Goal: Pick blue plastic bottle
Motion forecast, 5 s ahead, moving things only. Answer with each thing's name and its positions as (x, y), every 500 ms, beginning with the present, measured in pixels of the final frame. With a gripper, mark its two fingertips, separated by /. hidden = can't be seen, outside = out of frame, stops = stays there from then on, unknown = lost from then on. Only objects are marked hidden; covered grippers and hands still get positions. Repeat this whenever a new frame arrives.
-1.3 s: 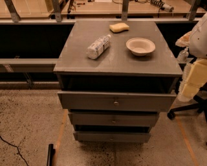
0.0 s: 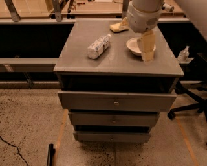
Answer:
clear plastic bottle with blue label: (99, 47) (99, 47) (99, 47) (99, 47) (99, 47) (99, 47) (99, 47) (98, 47) (98, 45) (102, 40) (109, 28)
robot gripper: (120, 27)/(147, 64) (113, 24)/(142, 59) (109, 18)/(140, 54) (104, 15)/(135, 47) (97, 18)/(128, 46) (93, 30)/(123, 51) (88, 39)/(114, 54) (86, 44)/(105, 55) (89, 44)/(103, 53) (93, 39)/(106, 48) (100, 26)/(112, 38)

